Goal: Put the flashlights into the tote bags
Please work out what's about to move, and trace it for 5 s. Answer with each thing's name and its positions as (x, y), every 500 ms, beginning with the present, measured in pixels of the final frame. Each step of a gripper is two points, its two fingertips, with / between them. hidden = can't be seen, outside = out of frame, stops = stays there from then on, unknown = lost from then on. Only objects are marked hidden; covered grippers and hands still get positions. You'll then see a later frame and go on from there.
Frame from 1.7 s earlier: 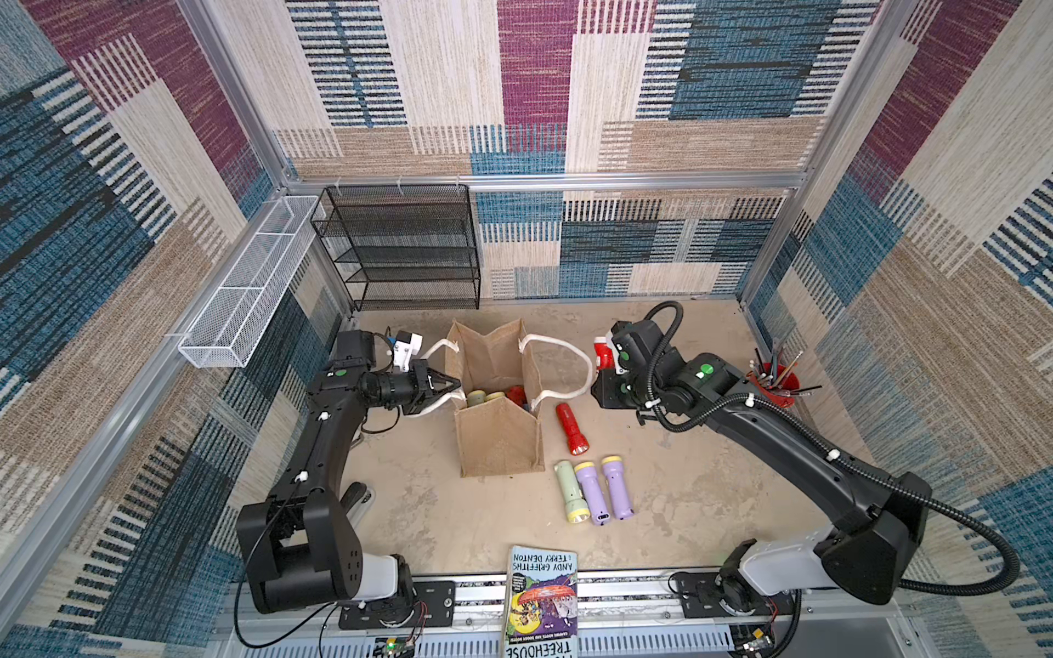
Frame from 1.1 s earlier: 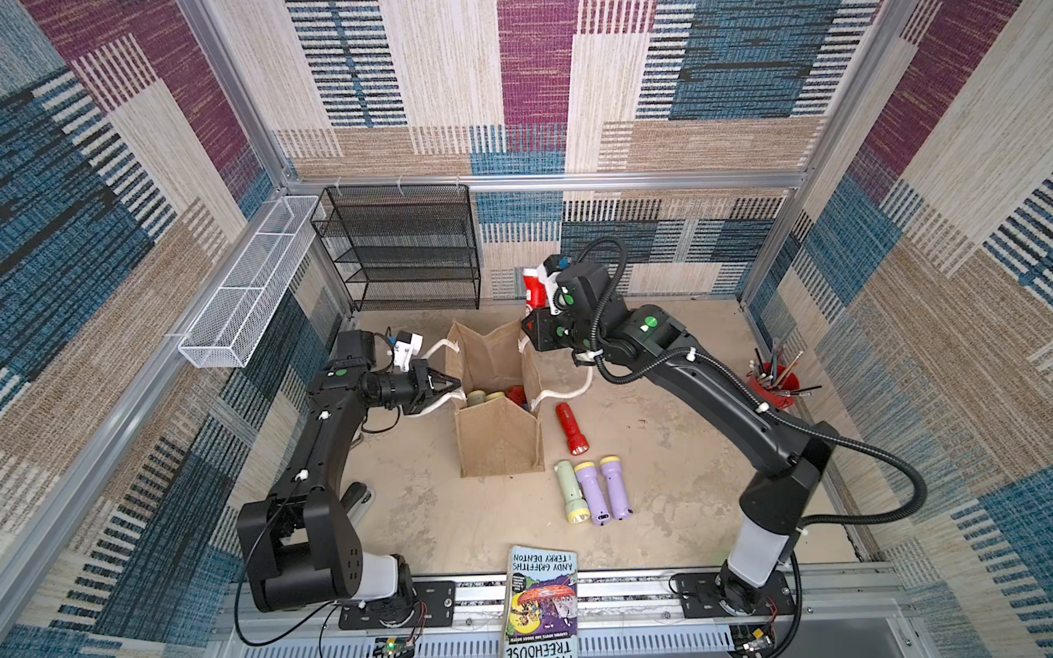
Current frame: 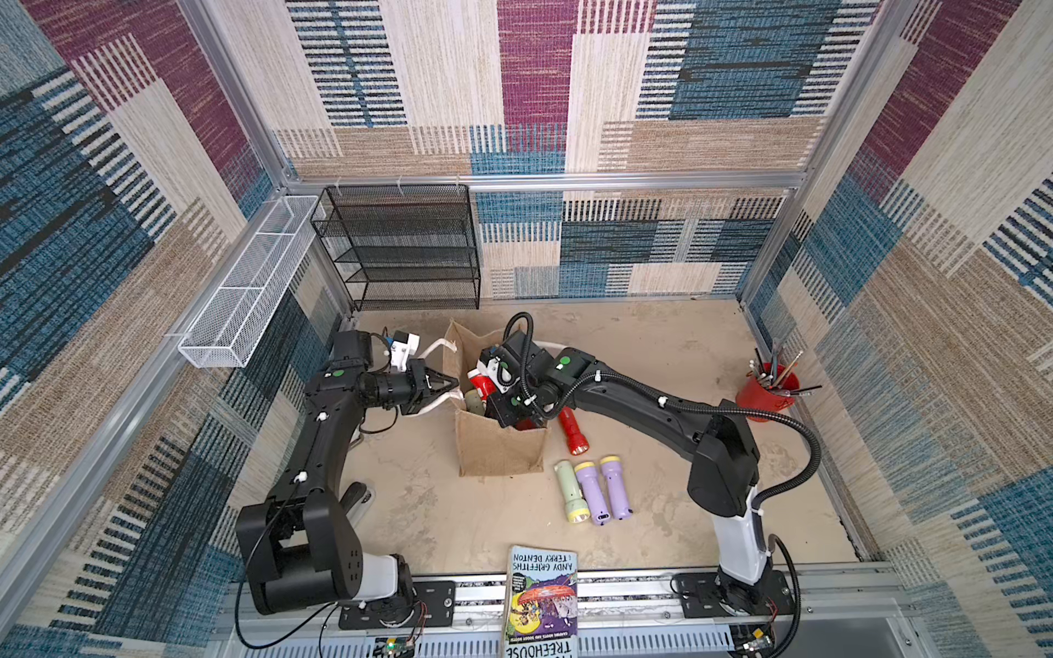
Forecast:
robot's right gripper: (486, 420)/(497, 415) (486, 434)/(496, 429) (480, 441)/(496, 434) (475, 415)/(495, 405) (509, 358)/(534, 349) (624, 364)/(655, 369) (602, 397)/(627, 403) (565, 408)/(589, 409) (556, 418)/(580, 414) stops

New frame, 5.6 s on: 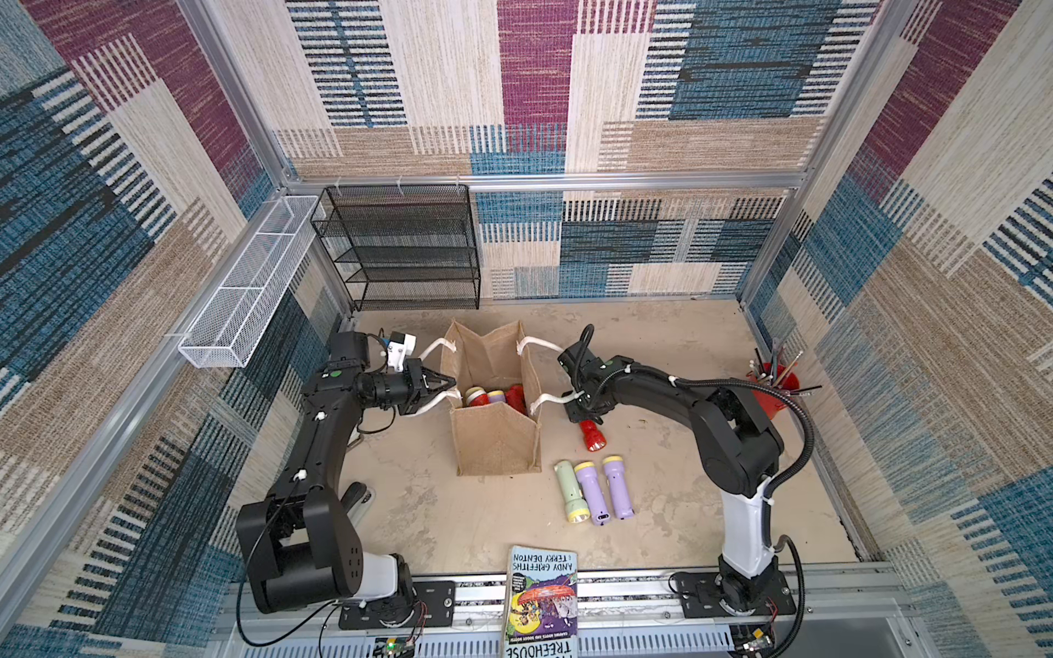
red flashlight: (587, 424) (609, 378) (551, 326) (500, 369) (500, 396) (508, 401) stops
robot's right gripper: (573, 412)/(587, 408) (594, 359)/(609, 359) (535, 301)/(549, 299) (471, 347)/(483, 342) (474, 391)/(487, 385) (489, 411)/(501, 405) (486, 417)/(506, 408) (480, 400)/(506, 386) (489, 377)/(516, 362) (580, 383)/(612, 377) (621, 461)/(653, 465)

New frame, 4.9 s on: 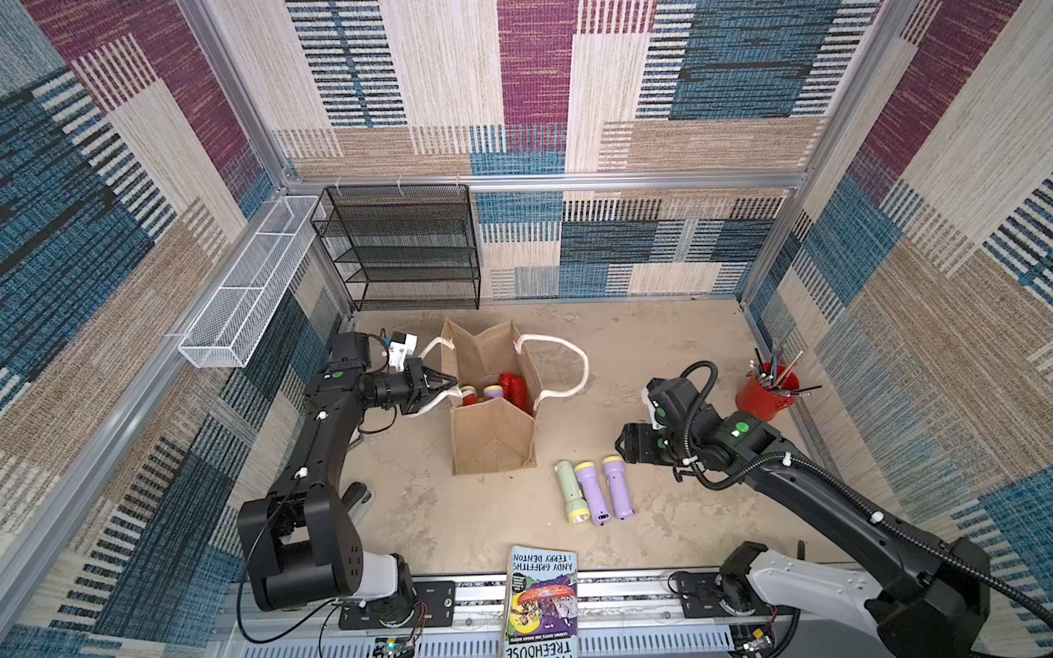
purple flashlight: (617, 487) (617, 487) (617, 487) (619, 487) (624, 487) (615, 452) (577, 377) (503, 304) (477, 369) (490, 405) (493, 406)
robot's right gripper: (617, 446)/(650, 448) (617, 488)/(648, 492) (612, 498)/(642, 500) (611, 504)/(639, 503) (617, 509)/(638, 508) (604, 482)/(620, 481) (588, 379)/(605, 378) (491, 326)/(507, 321) (472, 393)/(486, 386) (487, 427)/(500, 420) (489, 431)/(506, 424)

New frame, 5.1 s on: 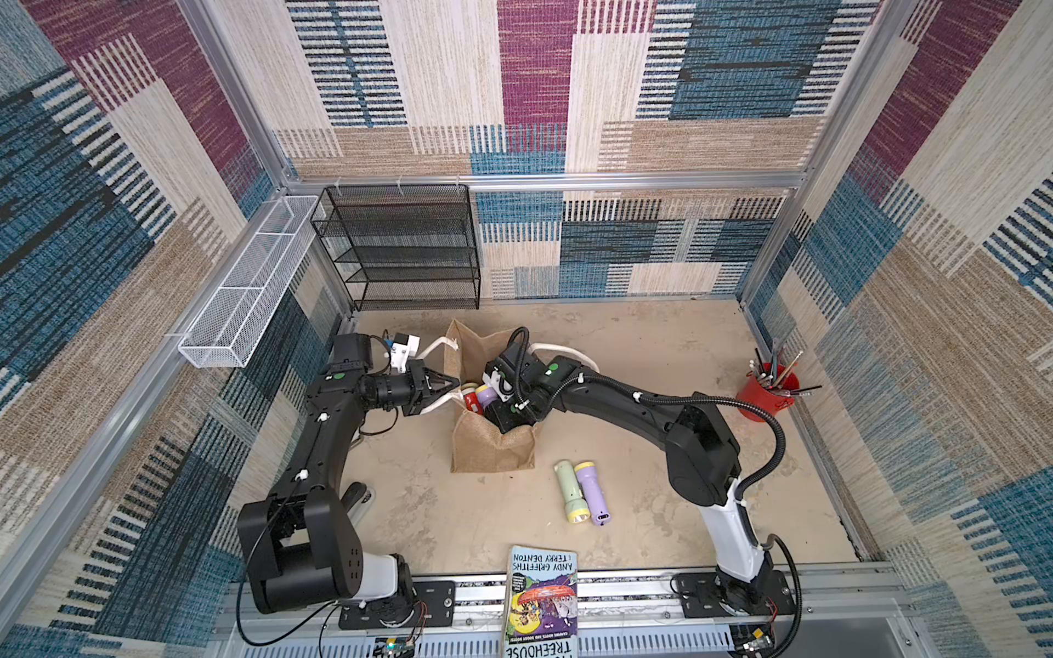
purple flashlight: (592, 492) (597, 491) (612, 490) (612, 490) (612, 490) (612, 490) (612, 490) (612, 490) (613, 490) (614, 485) (607, 459)
robot's right gripper: (488, 430)/(508, 423) (498, 410)/(522, 400) (504, 390)/(532, 379) (584, 365)/(617, 364) (620, 428)/(654, 436) (621, 470)/(653, 479) (611, 499)/(640, 508) (604, 497)/(634, 503) (603, 506)/(631, 508) (608, 510)/(629, 509) (594, 474)/(611, 475)

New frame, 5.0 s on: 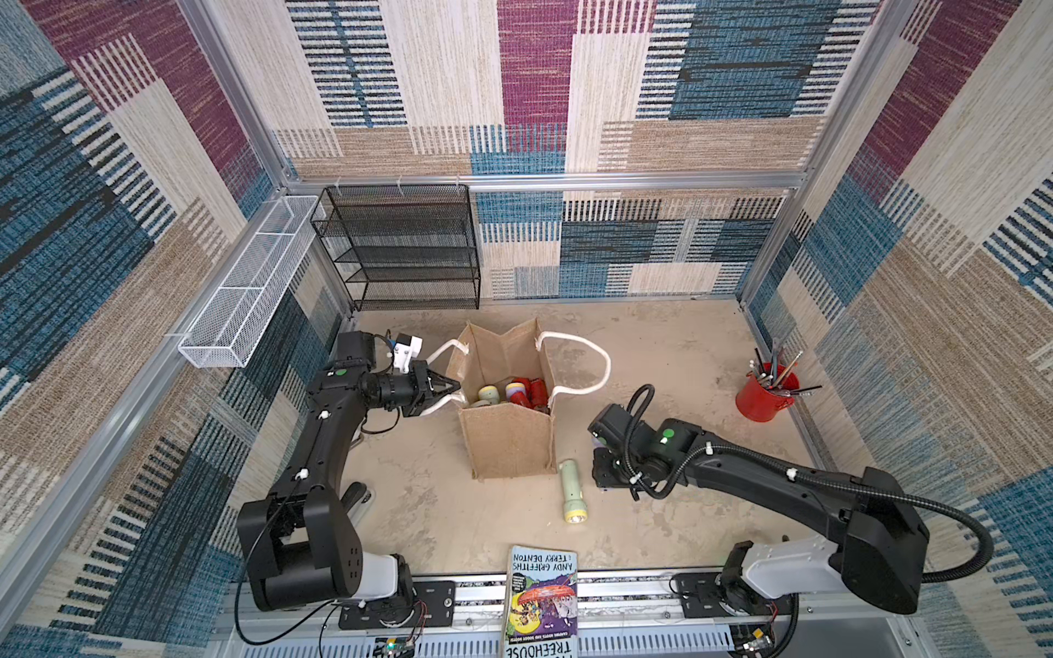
purple flashlight: (607, 459) (627, 350) (559, 318) (506, 345) (487, 385) (492, 407) stops
robot's right gripper: (594, 474)/(611, 475) (610, 368)/(628, 370) (550, 316)/(568, 314) (481, 370)/(496, 364) (479, 407)/(492, 401) (483, 428)/(496, 423) (478, 421)/(500, 413) (481, 382)/(507, 370) (579, 376)/(611, 371) (616, 438)/(650, 444) (583, 464)/(613, 468)

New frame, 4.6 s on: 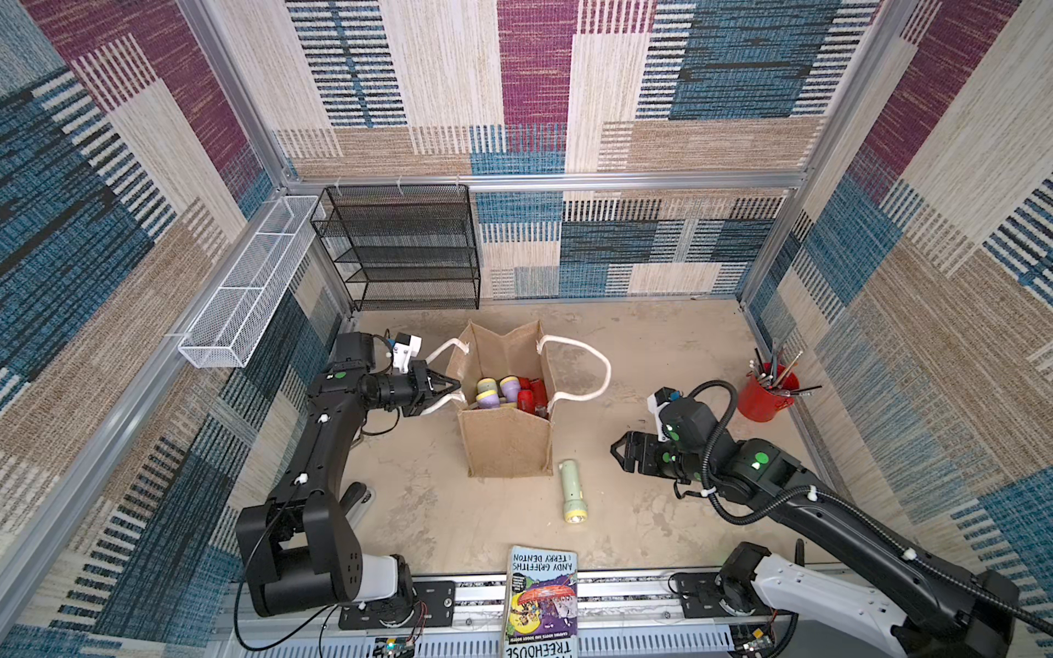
pale green flashlight: (573, 490) (573, 490) (573, 490) (573, 490) (573, 490) (574, 490) (579, 490) (601, 486) (627, 445) (595, 364) (543, 322)
robot's right gripper: (612, 449)/(646, 455) (577, 466)/(607, 469) (559, 476)/(586, 475) (553, 480)/(578, 475) (557, 481)/(580, 476) (564, 485)/(586, 478) (570, 486)/(587, 480) (585, 486)/(601, 481) (628, 435)/(645, 436) (595, 339)/(612, 339) (484, 320)/(497, 315)

